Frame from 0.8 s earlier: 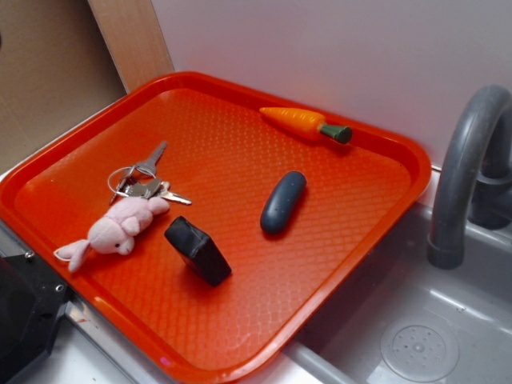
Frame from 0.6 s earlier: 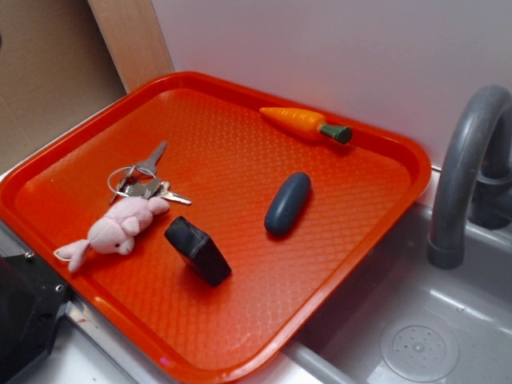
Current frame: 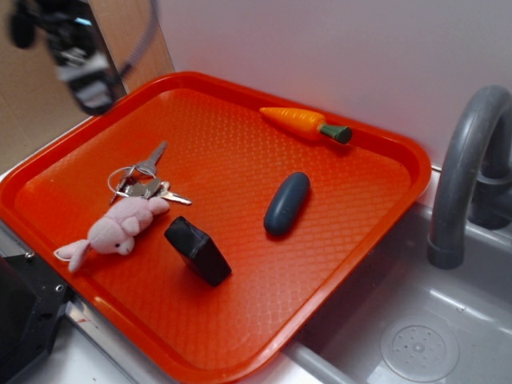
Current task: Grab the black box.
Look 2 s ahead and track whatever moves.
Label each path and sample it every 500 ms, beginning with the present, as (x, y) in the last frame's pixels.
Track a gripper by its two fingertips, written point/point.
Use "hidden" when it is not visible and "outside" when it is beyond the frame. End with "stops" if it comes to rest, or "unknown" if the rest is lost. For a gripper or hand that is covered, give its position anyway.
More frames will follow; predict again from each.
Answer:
black box: (198, 250) (198, 250) (198, 250) (197, 248) (170, 185)
robot's right gripper: (84, 51)/(99, 92) (169, 145)/(145, 198) (197, 209)/(143, 261) (234, 248)/(198, 292) (200, 188)/(181, 223)

